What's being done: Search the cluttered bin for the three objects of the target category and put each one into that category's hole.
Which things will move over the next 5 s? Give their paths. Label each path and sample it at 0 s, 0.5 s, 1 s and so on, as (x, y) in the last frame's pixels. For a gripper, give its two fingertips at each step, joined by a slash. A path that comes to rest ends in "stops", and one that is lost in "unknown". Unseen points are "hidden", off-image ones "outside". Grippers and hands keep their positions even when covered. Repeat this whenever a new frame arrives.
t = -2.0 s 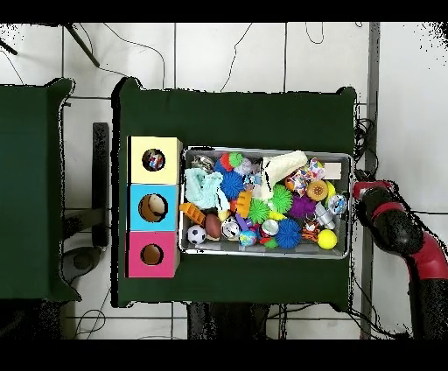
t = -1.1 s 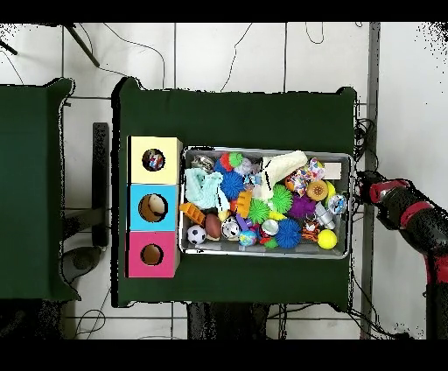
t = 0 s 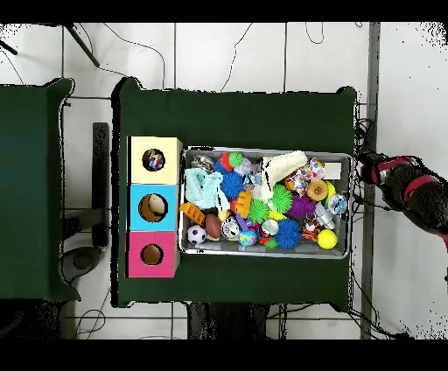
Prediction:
gripper: (371, 154)/(371, 154) (384, 152)/(384, 152) (402, 153)/(402, 153) (411, 147)/(411, 147) (419, 159)/(419, 159) (391, 176)/(391, 176) (350, 164)/(350, 164) (343, 175)/(343, 175) (344, 179)/(344, 179) (347, 189)/(347, 189) (369, 191)/(369, 191)

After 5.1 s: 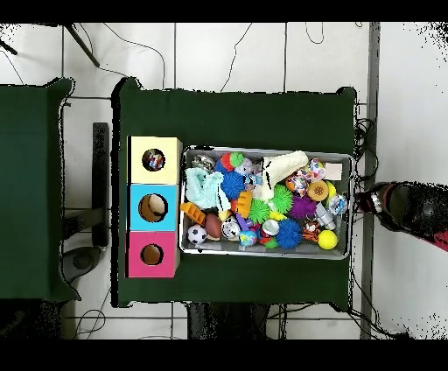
gripper: (376, 192)/(376, 192) (386, 193)/(386, 193) (389, 197)/(389, 197) (400, 207)/(400, 207) (404, 217)/(404, 217) (396, 215)/(396, 215) (363, 199)/(363, 199) (331, 192)/(331, 192) (324, 199)/(324, 199) (337, 209)/(337, 209) (343, 218)/(343, 218)

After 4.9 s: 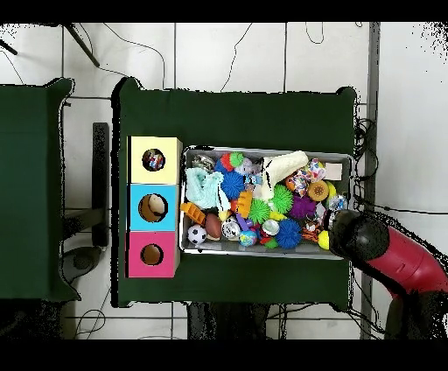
gripper: (343, 217)/(343, 217) (345, 215)/(345, 215) (341, 211)/(341, 211) (326, 198)/(326, 198) (322, 193)/(322, 193) (328, 190)/(328, 190) (327, 191)/(327, 191) (330, 183)/(330, 183) (329, 167)/(329, 167) (318, 159)/(318, 159) (317, 157)/(317, 157)

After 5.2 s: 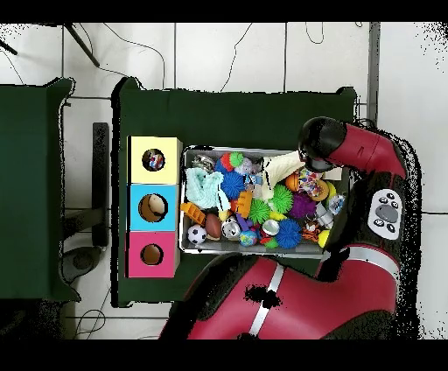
gripper: (318, 156)/(318, 156) (326, 146)/(326, 146) (326, 145)/(326, 145) (338, 162)/(338, 162) (345, 175)/(345, 175) (325, 176)/(325, 176) (307, 181)/(307, 181) (311, 187)/(311, 187) (314, 188)/(314, 188) (315, 181)/(321, 182) (310, 179)/(326, 181)

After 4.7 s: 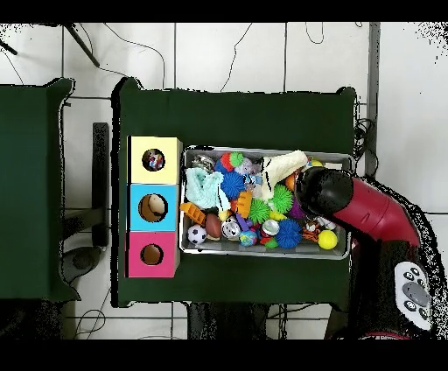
gripper: (313, 181)/(322, 182) (310, 179)/(325, 181) (310, 180)/(325, 182) (320, 177)/(335, 180) (324, 182)/(338, 185) (318, 187)/(332, 189) (317, 187)/(331, 189) (313, 189)/(327, 191) (310, 189)/(324, 191) (303, 190)/(316, 192) (293, 185)/(307, 186)

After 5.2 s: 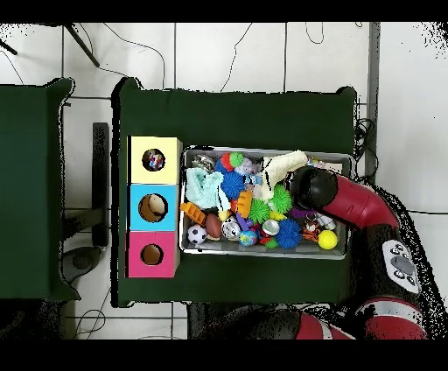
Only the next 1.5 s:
gripper: (297, 179)/(311, 180) (306, 175)/(319, 176) (315, 175)/(315, 175) (318, 176)/(318, 176)

